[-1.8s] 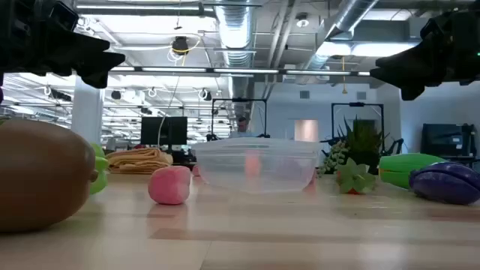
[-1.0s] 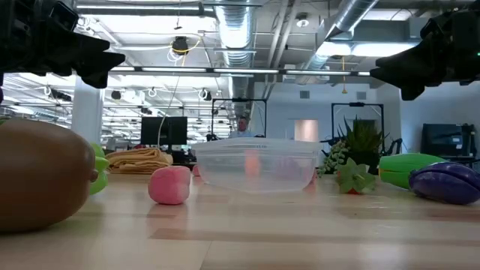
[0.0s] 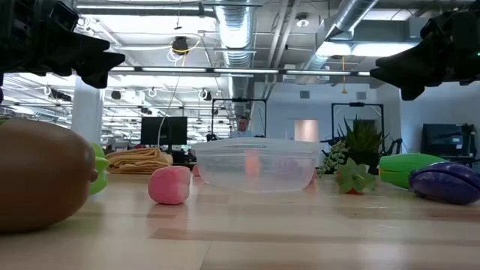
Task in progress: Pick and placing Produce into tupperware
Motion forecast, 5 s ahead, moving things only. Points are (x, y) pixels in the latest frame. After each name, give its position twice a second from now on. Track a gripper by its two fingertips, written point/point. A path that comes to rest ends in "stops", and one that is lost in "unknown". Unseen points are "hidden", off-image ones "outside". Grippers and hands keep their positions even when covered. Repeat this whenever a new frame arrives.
robot's left gripper: (124, 59)/(110, 48) (124, 59)/(110, 48) (124, 59)/(110, 48) (124, 59)/(110, 48) (124, 59)/(110, 48) (125, 63)/(114, 43) (131, 77)/(129, 57) stops
robot's right gripper: (375, 64)/(369, 75) (375, 64)/(369, 75) (375, 64)/(369, 75) (375, 64)/(369, 75) (375, 64)/(369, 75) (374, 57)/(371, 80) (370, 64)/(369, 84) (378, 36)/(372, 60) outside/(390, 14) outside (421, 41)/(418, 53)

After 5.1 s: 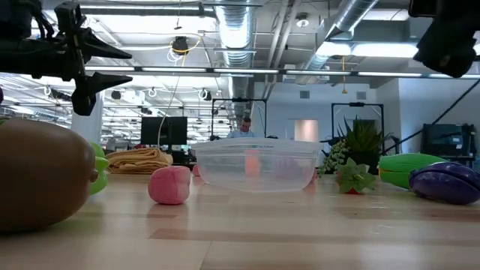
pink toy fruit chunk: (309, 176) (309, 176) (309, 176) (309, 176) (309, 176) (309, 176) (309, 176) (307, 175) (306, 162) (304, 132) (303, 100)
robot's right gripper: (419, 51)/(416, 62) (366, 89)/(364, 98) (329, 128)/(333, 135) (314, 155)/(320, 158) (310, 159)/(317, 162) (307, 158)/(314, 162) (306, 173)/(315, 176) (308, 174)/(313, 175) (308, 172)/(312, 173) (301, 127)/(305, 132) (306, 96)/(308, 105)

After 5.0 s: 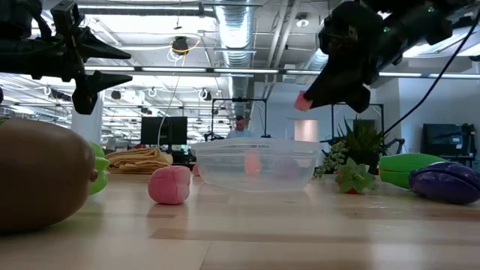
pink toy fruit chunk: (304, 101) (287, 83) (256, 89) (221, 119) (217, 135) (221, 138) (222, 139) (221, 170) (227, 173) stops
robot's left gripper: (132, 79)/(131, 60) (132, 79)/(131, 60) (132, 79)/(131, 60) (132, 79)/(131, 60) (132, 79)/(131, 60) (132, 79)/(131, 60) (132, 79)/(131, 60) (132, 79)/(131, 60) (132, 79)/(131, 60) (131, 81)/(127, 65) (146, 94)/(144, 87)
robot's right gripper: (306, 97)/(308, 106) (289, 77)/(291, 88) (258, 86)/(261, 96) (221, 115)/(227, 124) (218, 131)/(225, 138) (223, 137)/(229, 143) (222, 135)/(228, 142) (215, 126)/(226, 139) (221, 103)/(231, 118) (275, 60)/(280, 72) (358, 64)/(361, 70)

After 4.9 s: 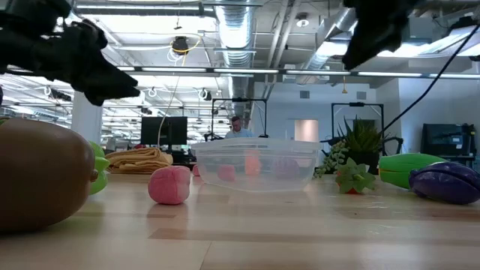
round pink toy fruit: (199, 170) (199, 170) (199, 170) (199, 170) (198, 170) (198, 170) (197, 170) (197, 170) (197, 169) (197, 153) (220, 109)
robot's left gripper: (140, 93)/(138, 85) (175, 104)/(175, 103) (193, 142)/(193, 142) (200, 160)/(200, 162) (200, 166)/(200, 167) (199, 174)/(199, 175) (199, 174)/(200, 174) (199, 174)/(200, 174) (201, 174)/(201, 173) (205, 164)/(206, 162) (230, 105)/(229, 99)
robot's right gripper: (345, 64)/(348, 70) (393, 76)/(397, 82) (407, 73)/(412, 84) (406, 70)/(410, 83) (401, 66)/(406, 79) stops

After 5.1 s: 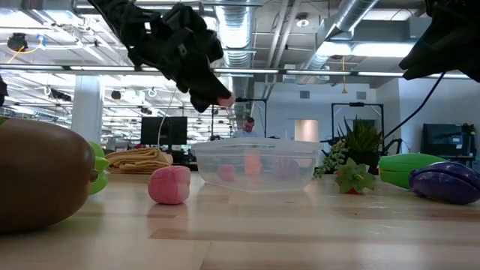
round pink toy fruit: (226, 99) (226, 101) (219, 118) (219, 151) (252, 172) (281, 175) stops
robot's left gripper: (231, 102)/(229, 96) (235, 98)/(232, 93) (224, 124)/(219, 120) (222, 135)/(218, 133) (229, 132)/(223, 129) (233, 89)/(231, 82) (218, 66)/(218, 58) (207, 79)/(206, 73) (204, 83)/(202, 77) stops
robot's right gripper: (401, 67)/(405, 78) (401, 67)/(405, 77) (400, 64)/(404, 76) (399, 63)/(403, 74) (399, 62)/(403, 74) (404, 73)/(405, 84) (375, 114)/(374, 123) (357, 141)/(360, 157) (349, 169)/(356, 181) (352, 176)/(357, 182) (352, 175)/(355, 180)

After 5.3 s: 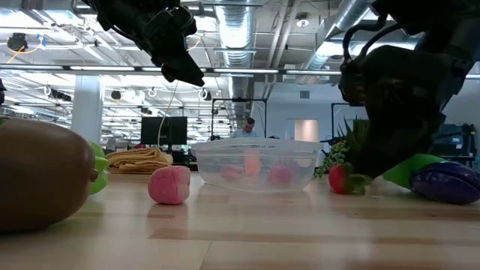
leafy red toy strawberry: (346, 179) (333, 179) stops
robot's right gripper: (359, 176)/(361, 180) (351, 167)/(355, 177) (340, 155)/(346, 173) (324, 151)/(331, 168) (328, 155)/(333, 171) (325, 156)/(329, 170) (329, 158)/(329, 171) (333, 159)/(330, 171) (335, 175)/(333, 184) (330, 184)/(330, 192) (332, 187)/(332, 193)

